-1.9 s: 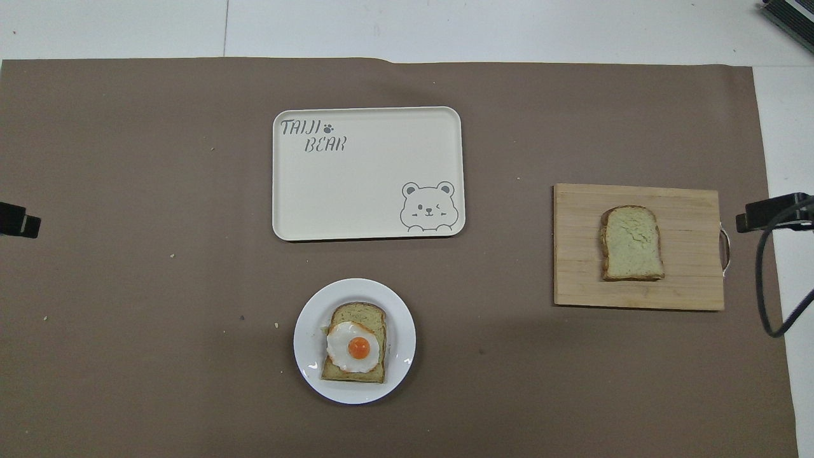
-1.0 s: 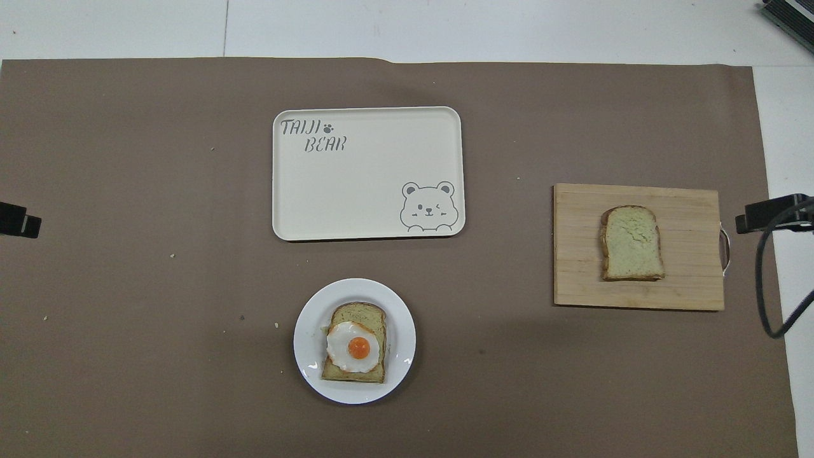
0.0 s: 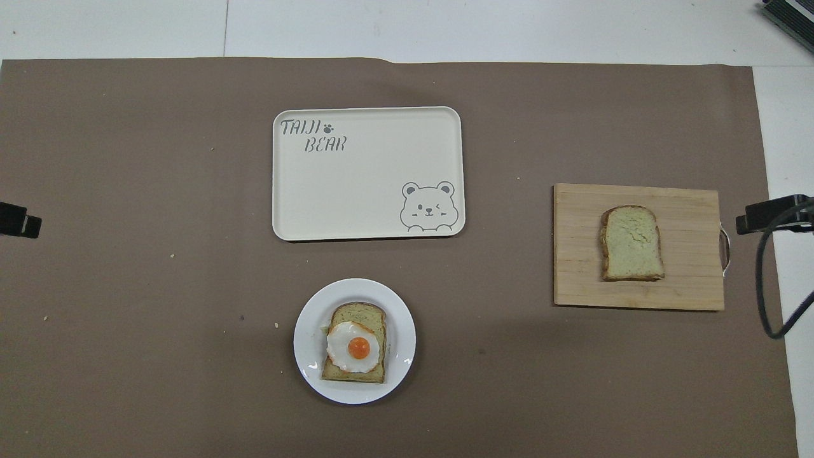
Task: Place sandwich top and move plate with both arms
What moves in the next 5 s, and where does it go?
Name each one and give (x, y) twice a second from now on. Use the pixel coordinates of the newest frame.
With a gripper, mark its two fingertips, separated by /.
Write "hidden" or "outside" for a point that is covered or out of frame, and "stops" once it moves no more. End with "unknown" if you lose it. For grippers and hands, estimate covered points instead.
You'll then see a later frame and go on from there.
robot's right gripper: outside/(743, 225) outside/(742, 226) outside/(743, 232) outside/(747, 239) (813, 236)/(744, 233) (758, 223)/(699, 223) (720, 214)/(668, 214) (698, 229)/(652, 230) (680, 236)/(637, 236) (668, 240)/(627, 240) (667, 239)/(630, 240)

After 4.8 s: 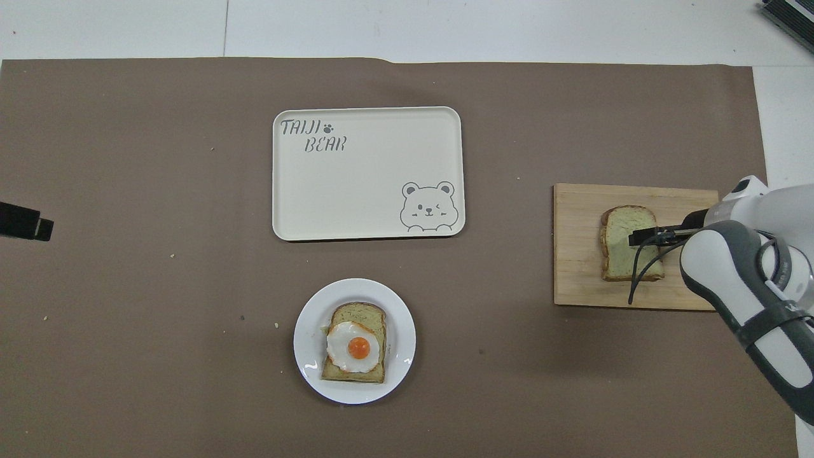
plain bread slice: (632, 243) (632, 243) (633, 243) (632, 243) (630, 242) (636, 237) (646, 250) (618, 263) (543, 274) (490, 282) (414, 307)
robot's right gripper: (669, 239)/(631, 240) (662, 241)/(627, 241) (651, 241)/(638, 241) (649, 240)/(642, 241) (647, 239)/(643, 239) (653, 231)/(650, 231) (672, 238)/(668, 239) (634, 252)/(630, 253) (557, 266)/(552, 267) (512, 272)/(507, 273) (420, 300)/(415, 300)

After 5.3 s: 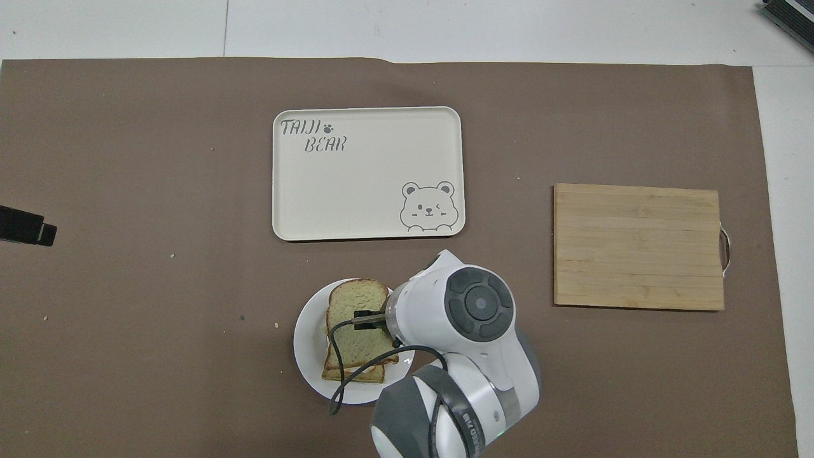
plain bread slice: (361, 324) (351, 337) stops
robot's left gripper: (38, 237)/outside (38, 237)/outside (38, 237)/outside (38, 237)/outside (38, 237)/outside (38, 237)/outside (38, 237)/outside (38, 237)/outside (37, 238)/outside (62, 256)/outside (171, 279)/(119, 275)
robot's right gripper: (385, 319)/(380, 319) (372, 332)/(367, 332) (373, 335)/(368, 335) (374, 335)/(369, 336) (380, 332)/(361, 333) (402, 306)/(353, 306) (435, 275)/(385, 268) (476, 265)/(425, 259) (561, 263)/(509, 261) (642, 263)/(589, 264) (712, 257)/(661, 257)

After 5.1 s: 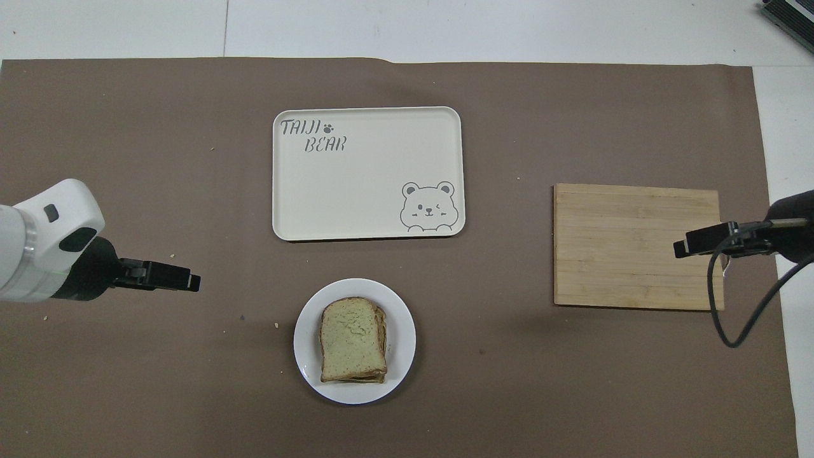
plain bread slice: (352, 340) (352, 340) (352, 340) (352, 340) (352, 340) (352, 340) (352, 340) (352, 340) (352, 341) (340, 317) (322, 269)
round white plate: (355, 341) (355, 341) (355, 341) (355, 341) (355, 341) (355, 341) (355, 341) (355, 341) (357, 342) (347, 318) (328, 271)
bread slice with fried egg: (355, 343) (355, 343) (355, 343) (355, 343) (355, 343) (355, 343) (355, 343) (355, 343) (357, 346) (349, 323) (331, 277)
robot's left gripper: (195, 285)/(146, 283) (250, 304)/(212, 303) (275, 329)/(247, 326) (286, 346)/(266, 341) (297, 345)/(283, 339) (298, 348)/(288, 343) (301, 351)/(292, 346) (311, 348)/(304, 345) (308, 346)/(308, 345) (299, 327)/(298, 327) (278, 274)/(277, 273)
robot's right gripper: (736, 248)/(682, 248) (786, 229)/(719, 232) (788, 211)/(720, 213) (790, 210)/(721, 211) outside/(748, 223) outside/(742, 222) outside/(743, 230) outside/(756, 234) stops

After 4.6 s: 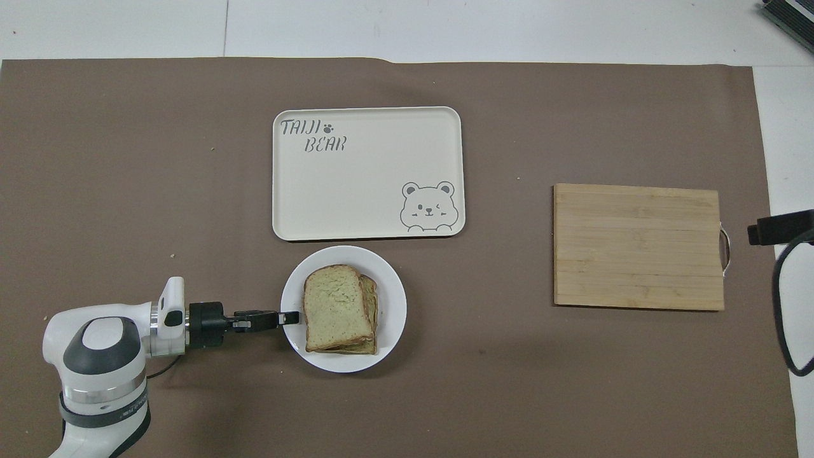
plain bread slice: (336, 308) (317, 256) (330, 207) (344, 169) (357, 158) stops
round white plate: (343, 309) (323, 258) (334, 209) (348, 172) (360, 161) stops
bread slice with fried egg: (346, 314) (326, 263) (337, 214) (350, 178) (361, 167) stops
robot's left gripper: (294, 316)/(294, 316) (273, 260)/(272, 260) (279, 216)/(278, 216) (309, 178)/(308, 178) (311, 166)/(310, 166) (323, 168)/(313, 171) (301, 157)/(273, 156) (226, 143)/(177, 127) (101, 135)/(29, 111) (10, 197)/outside (14, 233)/outside
robot's right gripper: outside/(756, 234) outside/(756, 234) outside/(756, 238) outside/(758, 244) outside/(754, 241) outside/(755, 241) outside/(755, 241) outside/(755, 241) outside/(750, 236) (809, 225)/(735, 233) (810, 226)/(735, 234)

